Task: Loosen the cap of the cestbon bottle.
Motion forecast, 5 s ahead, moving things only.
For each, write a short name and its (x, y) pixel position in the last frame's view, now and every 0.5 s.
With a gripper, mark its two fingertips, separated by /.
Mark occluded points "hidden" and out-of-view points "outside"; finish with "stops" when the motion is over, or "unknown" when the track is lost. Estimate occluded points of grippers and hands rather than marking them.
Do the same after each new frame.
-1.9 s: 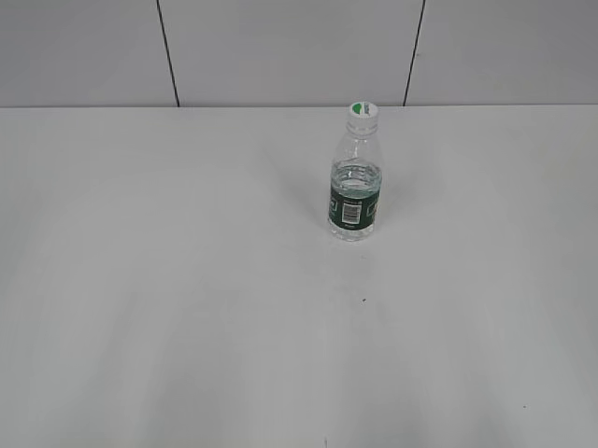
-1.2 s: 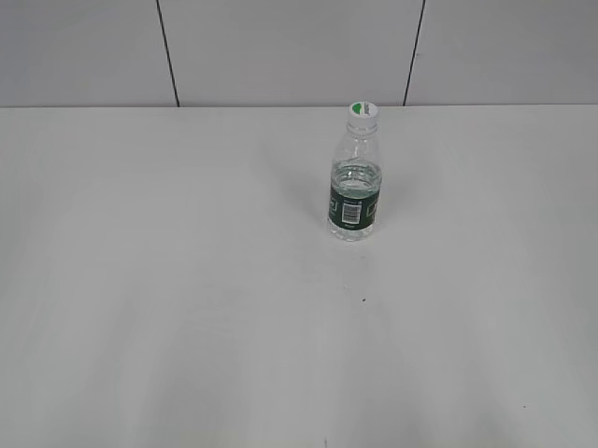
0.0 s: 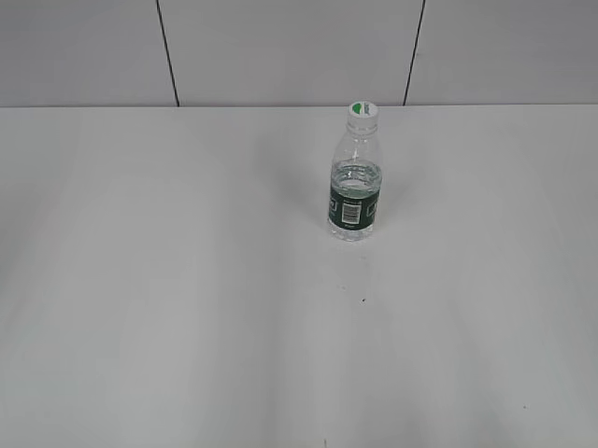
robot's left gripper: outside outside/(64, 1) (186, 103)/(221, 120) (249, 164)/(274, 188) (273, 181)/(299, 206) (281, 201)/(308, 232) (293, 175)/(323, 206) (333, 196)/(363, 224) (345, 184)/(376, 208) (357, 181)/(388, 206) (358, 178)/(388, 202)

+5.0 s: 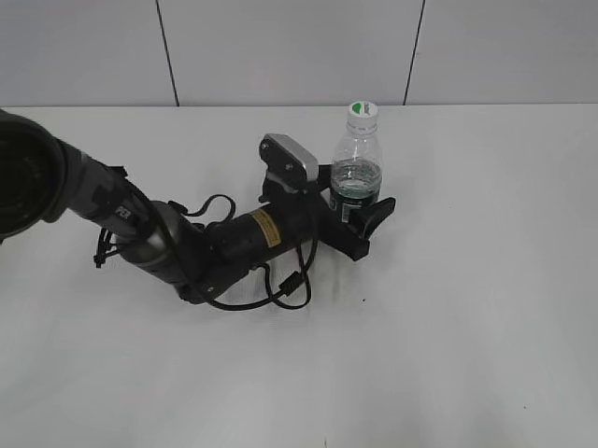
clear water bottle with green label: (356, 179) (356, 179) (356, 179) (356, 179) (356, 178) (347, 209) (337, 240) (319, 248) (310, 244) stops
white and green bottle cap: (363, 114) (363, 114) (363, 114) (363, 114) (363, 114) (356, 142) (349, 171) (331, 179) (321, 176) stops
robot's left gripper: (358, 176)/(389, 200) (365, 176)/(396, 200) (365, 174)/(395, 197) (366, 176)/(389, 193) (368, 177)/(390, 193) (356, 178)/(377, 197) (347, 245)/(363, 272) (339, 248)/(353, 275) (329, 244)/(342, 271) stops

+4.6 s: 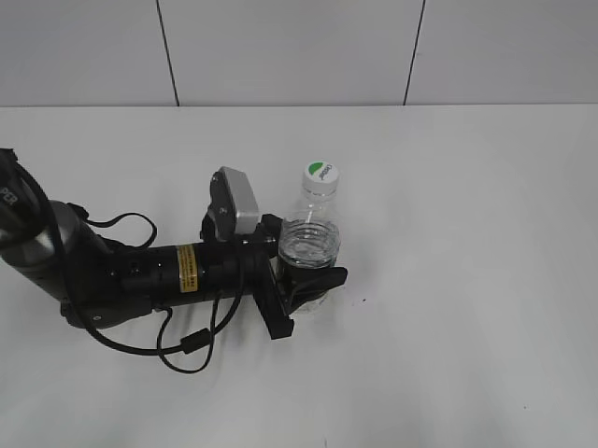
robot's right gripper: outside outside outside outside (502, 131)/(566, 137) (364, 127)/(427, 127) (296, 156)/(355, 154) (287, 182)/(345, 177) (304, 181)/(333, 178) (305, 184)/(329, 175) (307, 191)/(316, 172)

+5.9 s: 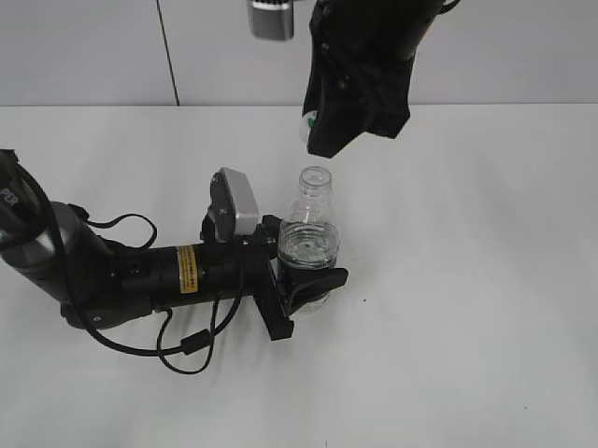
white and green bottle cap: (319, 127) (390, 64) (475, 93) (540, 205) (530, 232) (512, 264) (505, 275) stops
robot's left gripper: (330, 245)/(343, 272) (331, 245)/(343, 273) (331, 245)/(343, 272) (331, 245)/(343, 272) (331, 245)/(343, 272) (331, 245)/(343, 272) (331, 245)/(343, 272) (329, 244)/(344, 277) (327, 244)/(345, 280) (331, 197)/(352, 230) (334, 102)/(359, 131)
robot's right gripper: (319, 144)/(313, 118) (368, 71)/(393, 56) (456, 104)/(484, 92) (524, 218)/(551, 211) (505, 260)/(529, 254) (493, 279)/(516, 273) (483, 284)/(525, 272) (480, 285)/(527, 273) (481, 286)/(526, 274) (483, 288)/(527, 276) (486, 274)/(531, 261)

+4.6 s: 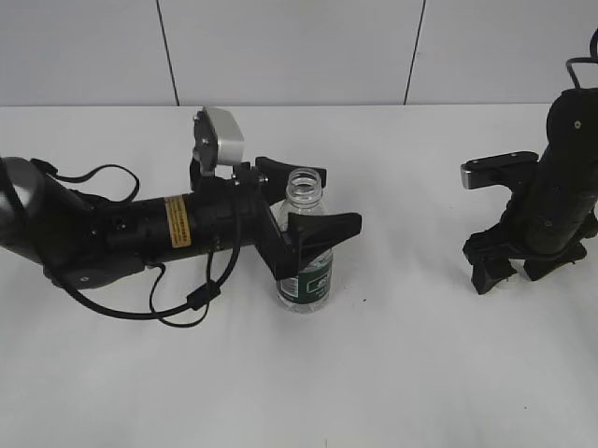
robot's left gripper: (332, 188)/(354, 220) (328, 95)/(356, 121) (186, 48)/(231, 62) outside/(53, 103) outside/(17, 173) outside/(31, 184) outside outside stops
robot's right gripper: (483, 288)/(528, 276) (487, 269)/(532, 256) (505, 244)/(554, 229) (521, 253)/(572, 239) (531, 247)/(584, 237) (548, 246)/outside (590, 193)/outside outside outside stops

